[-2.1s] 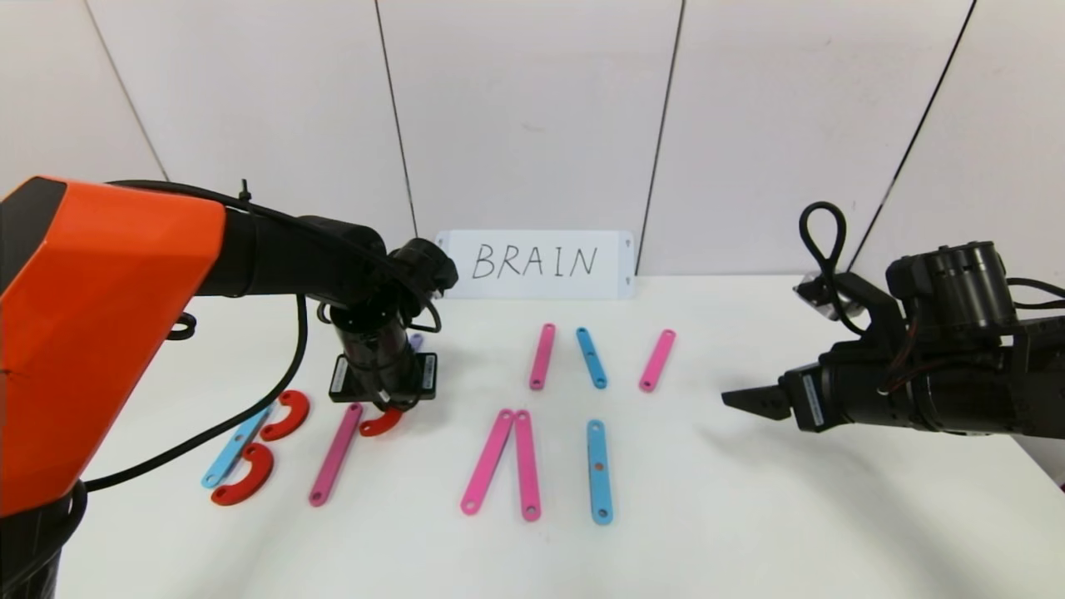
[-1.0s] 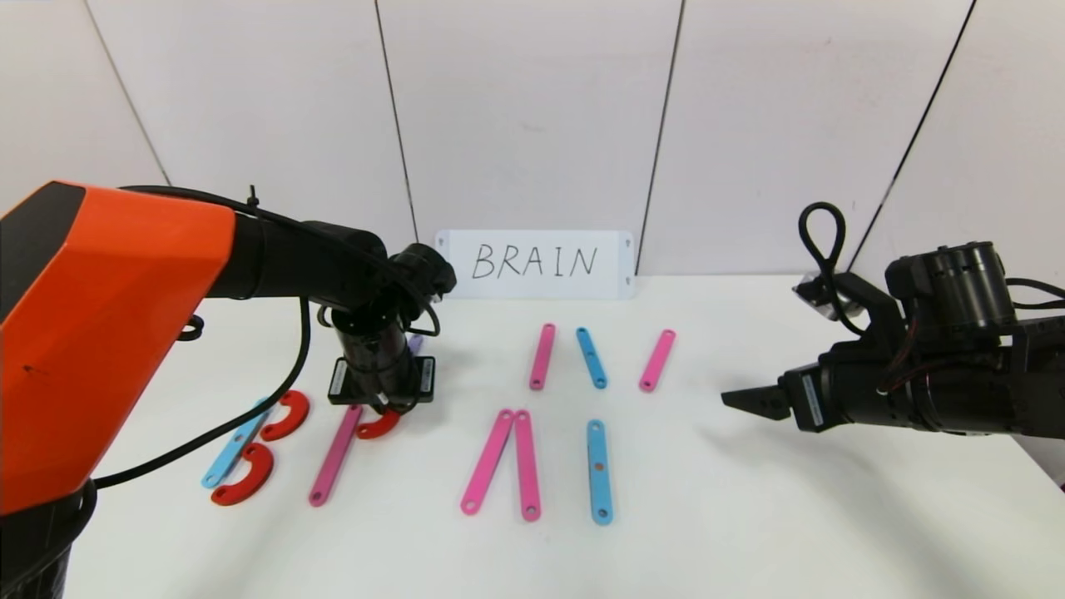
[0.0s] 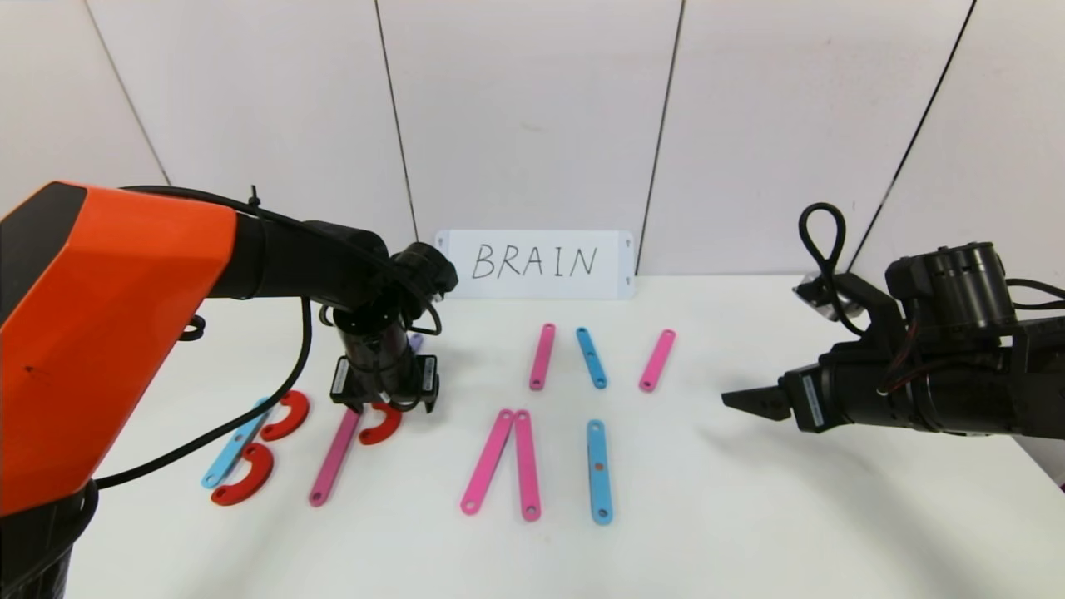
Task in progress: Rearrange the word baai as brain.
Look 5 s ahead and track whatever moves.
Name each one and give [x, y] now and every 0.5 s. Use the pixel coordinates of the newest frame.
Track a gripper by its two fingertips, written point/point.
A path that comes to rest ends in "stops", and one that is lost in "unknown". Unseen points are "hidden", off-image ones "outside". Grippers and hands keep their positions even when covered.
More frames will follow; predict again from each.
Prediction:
short purple strip: [408, 356] [408, 356] [408, 356] [408, 356] [408, 356] [404, 356] [395, 360] [384, 365] [377, 382] [374, 422] [369, 453]
robot's left gripper: [362, 404]/[426, 404] [362, 391]/[437, 391] [361, 347]/[429, 347] [367, 344]/[431, 344] [377, 353]/[426, 353] [397, 355]/[406, 355] [393, 348]/[401, 347] [381, 349]/[391, 346] [371, 381]/[382, 377] [365, 422]/[377, 417] [361, 449]/[373, 444]

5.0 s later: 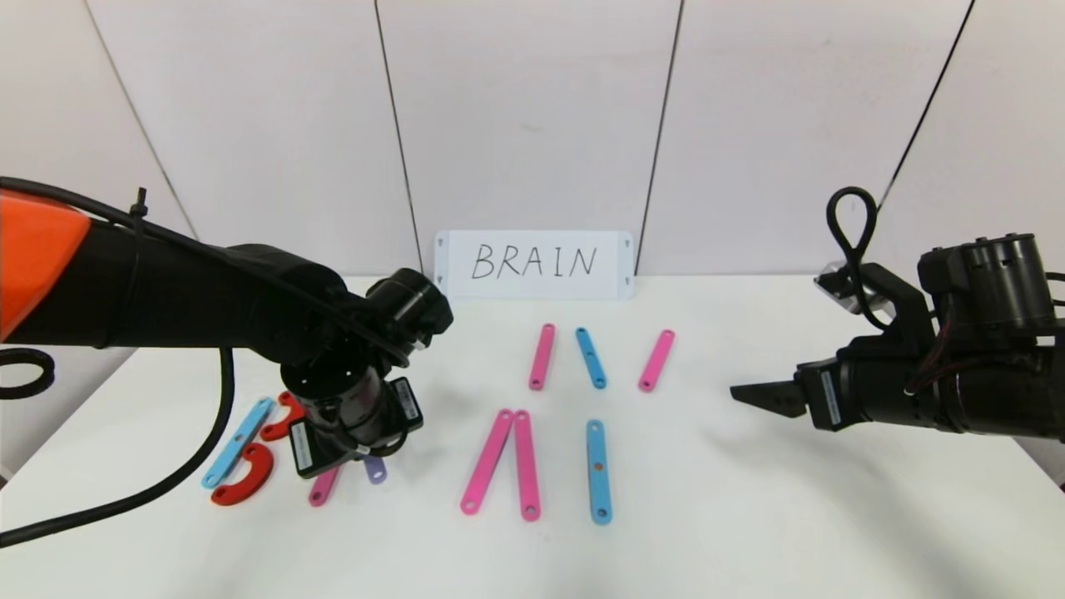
short purple strip: [369, 453] [366, 472] [364, 483] [366, 486] [366, 486] [362, 489] [357, 489] [353, 489] [357, 487] stops
robot's left gripper: [361, 449]/[373, 444] [361, 470]/[373, 465] [358, 480]/[370, 475] [361, 481]/[373, 476] [361, 481]/[373, 476] [349, 485]/[386, 471] [331, 492]/[415, 458] [343, 485]/[427, 449] [349, 483]/[432, 446] [352, 479]/[434, 444] [338, 465]/[426, 438]

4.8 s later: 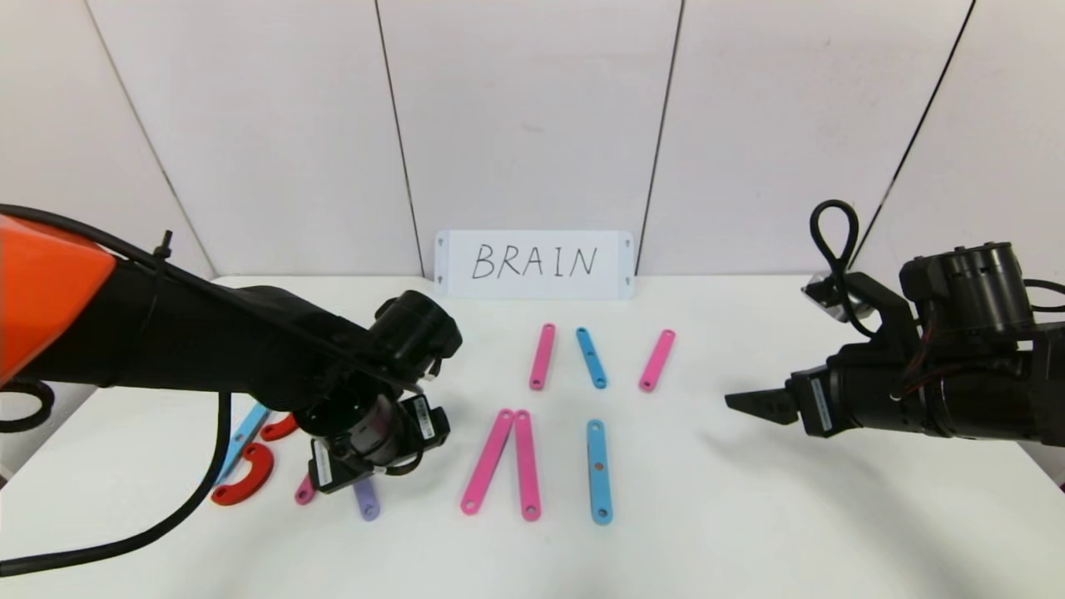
robot's left gripper: [348, 472]/[432, 438] [323, 454]/[412, 441] [312, 436]/[390, 428] [309, 452]/[386, 442] [312, 458]/[388, 448] [313, 457]/[390, 446] [312, 449]/[388, 438] [291, 432]/[368, 426] [262, 394]/[332, 381] [245, 383]/[311, 368] [245, 385]/[311, 369]
robot's right gripper: [737, 397]/[800, 378] [737, 399]/[799, 380] [735, 402]/[797, 382] [734, 403]/[796, 383] [734, 403]/[796, 383] [733, 403]/[795, 384] [731, 402]/[794, 382] [690, 355]/[759, 337] [618, 335]/[688, 320] [560, 342]/[629, 328] [521, 349]/[586, 336]

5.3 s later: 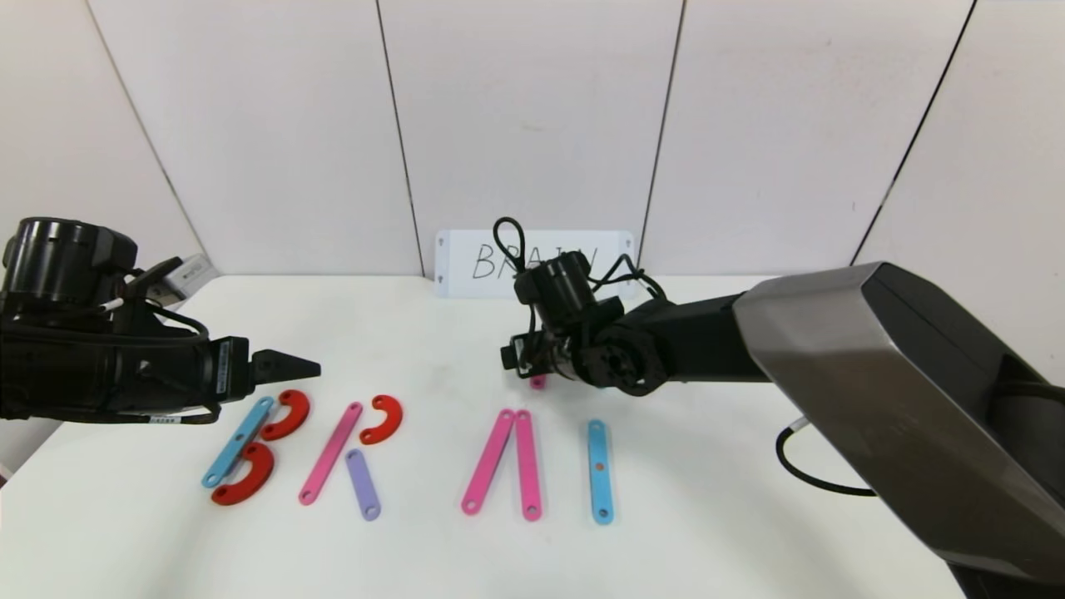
long pink strip: [543, 356] [542, 356] [539, 355] [548, 351] [584, 344] [650, 402] [667, 434] [669, 442] [663, 445] [654, 448] [654, 448]
robot's right gripper: [512, 349]/[575, 337] [513, 354]/[571, 343] [531, 353]/[549, 350] [537, 346]/[547, 345] [586, 344]/[597, 344] [651, 401]/[663, 402] [665, 430]/[677, 430] [667, 438]/[678, 439] [655, 438]/[691, 440] [636, 438]/[715, 441] [638, 417]/[716, 419]

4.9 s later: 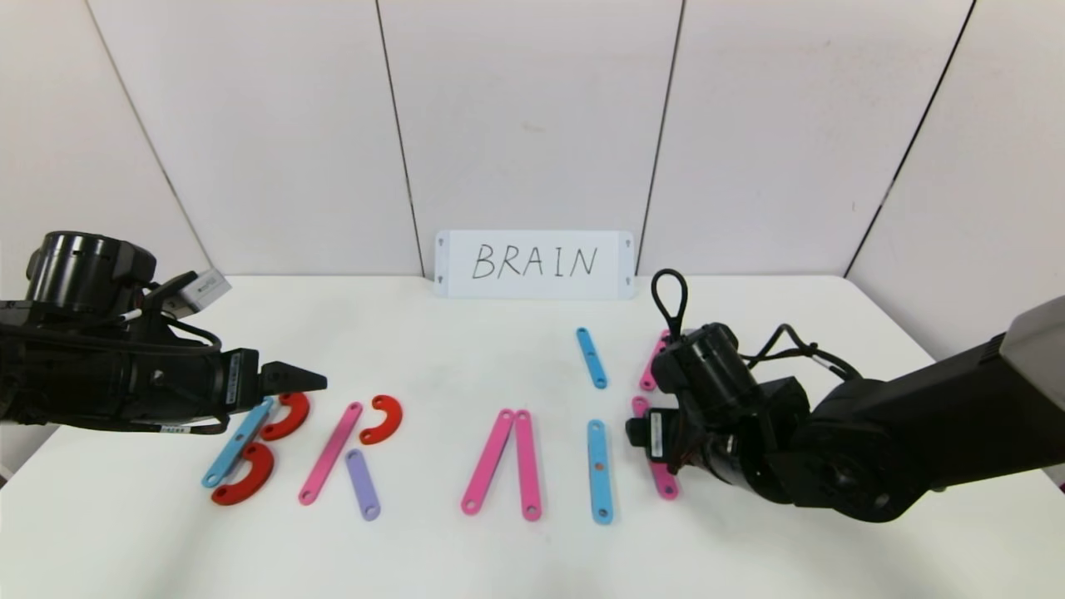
long blue strip: [591, 358] [591, 358] [591, 358] [591, 358] [594, 357] [599, 358] [622, 365] [666, 390] [702, 423] [714, 439] [708, 435]
robot's right gripper: [638, 422]/[717, 425] [607, 361]/[679, 354] [579, 336]/[643, 326] [570, 344]/[628, 334] [587, 346]/[610, 342] [595, 347]/[603, 346] [607, 339]/[616, 338] [660, 381]/[670, 378] [696, 407]/[705, 405] [700, 423]/[708, 419] [696, 420]/[703, 416]

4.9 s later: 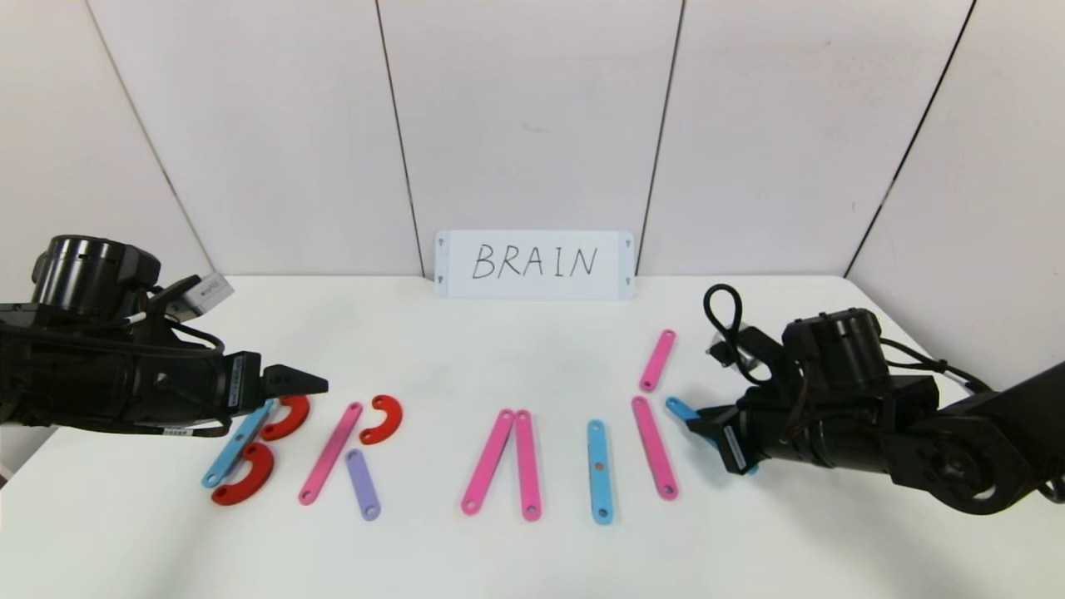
robot's right gripper: [698, 421]/[705, 416] [687, 418]/[694, 414] [684, 424]/[691, 420] [683, 425]/[690, 421] [677, 432]/[701, 419] [666, 433]/[721, 405] [669, 415]/[727, 388] [662, 372]/[726, 356] [635, 337]/[701, 332] [623, 350]/[686, 347] [631, 354]/[671, 353]

